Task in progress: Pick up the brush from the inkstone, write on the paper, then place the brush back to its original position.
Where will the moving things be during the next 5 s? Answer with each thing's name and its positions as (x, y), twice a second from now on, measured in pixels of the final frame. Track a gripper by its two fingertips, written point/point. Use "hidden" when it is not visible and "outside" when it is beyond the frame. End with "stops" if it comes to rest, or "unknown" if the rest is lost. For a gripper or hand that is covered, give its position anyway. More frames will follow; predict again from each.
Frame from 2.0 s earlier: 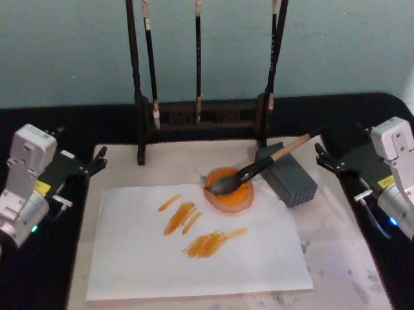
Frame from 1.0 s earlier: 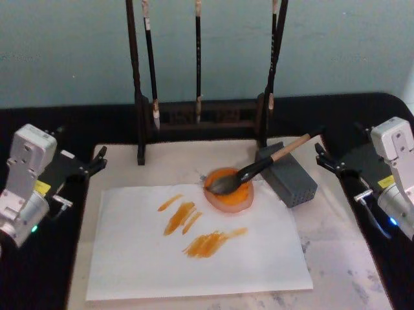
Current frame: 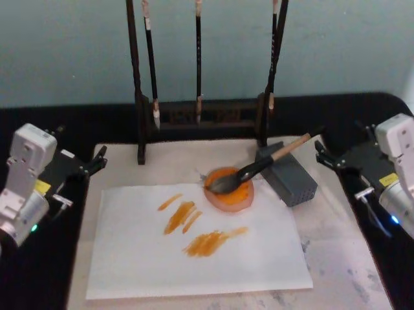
robot's right gripper: (317, 141)/(354, 120) (320, 137)/(355, 129) (328, 141)/(351, 152) (323, 140)/(340, 157) (310, 133)/(324, 152) (298, 126)/(311, 144) (292, 123)/(306, 142) (292, 123)/(307, 141) (293, 124)/(306, 140) (296, 128)/(303, 136) (299, 131)/(301, 134)

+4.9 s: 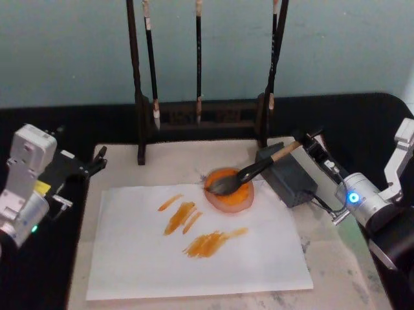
large calligraphy brush: (259, 166) (257, 164) (257, 154) (258, 142) (250, 134) (244, 140) (241, 154) (234, 182) (228, 199) (240, 195) (250, 177)
robot's right gripper: (299, 131)/(301, 134) (297, 124)/(300, 127) (286, 105)/(291, 106) (277, 84)/(283, 83) (257, 76)/(263, 72) (240, 88)/(247, 83) (241, 96)/(246, 92) (228, 136)/(233, 131) (219, 154)/(224, 148) (237, 144)/(243, 139) (253, 126)/(259, 121)

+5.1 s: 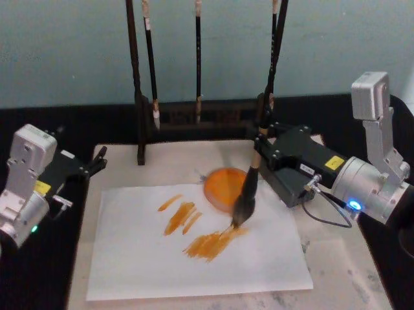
large calligraphy brush: (252, 174) (225, 180) (211, 195) (224, 192) (227, 180) (229, 169) (231, 161) (232, 160) (237, 150) (254, 134) (264, 138)
robot's right gripper: (249, 125)/(255, 120) (223, 127)/(229, 122) (207, 143)/(212, 138) (223, 141)/(228, 137) (235, 134)/(241, 130) (230, 125)/(236, 120) (236, 104)/(242, 100) (236, 105)/(242, 100) (245, 93)/(251, 89) (288, 76)/(293, 76) (307, 92)/(310, 95)

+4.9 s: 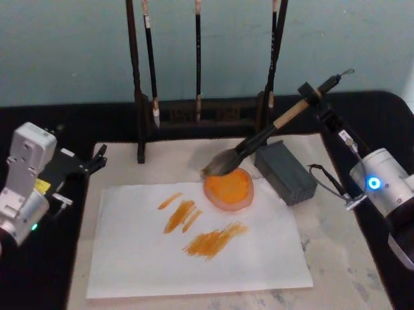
large calligraphy brush: (263, 135) (267, 152) (266, 160) (265, 161) (265, 161) (266, 161) (266, 161) (266, 161) (264, 163) stops
robot's right gripper: (307, 87)/(310, 90) (312, 110)/(314, 114) (309, 119)/(311, 123) (303, 121)/(306, 125) (305, 119)/(308, 123) (307, 121)/(309, 126) (308, 124)/(310, 128) (308, 125)/(311, 129) (305, 119)/(312, 133) (303, 114)/(315, 138) (302, 112)/(315, 136)

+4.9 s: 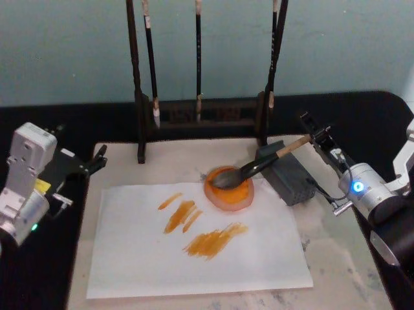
robot's right gripper: (301, 112)/(314, 135) (309, 121)/(323, 145) (312, 127)/(335, 147) (307, 118)/(340, 124) (290, 131)/(328, 124) (291, 143)/(330, 132) (297, 148)/(335, 138) stops

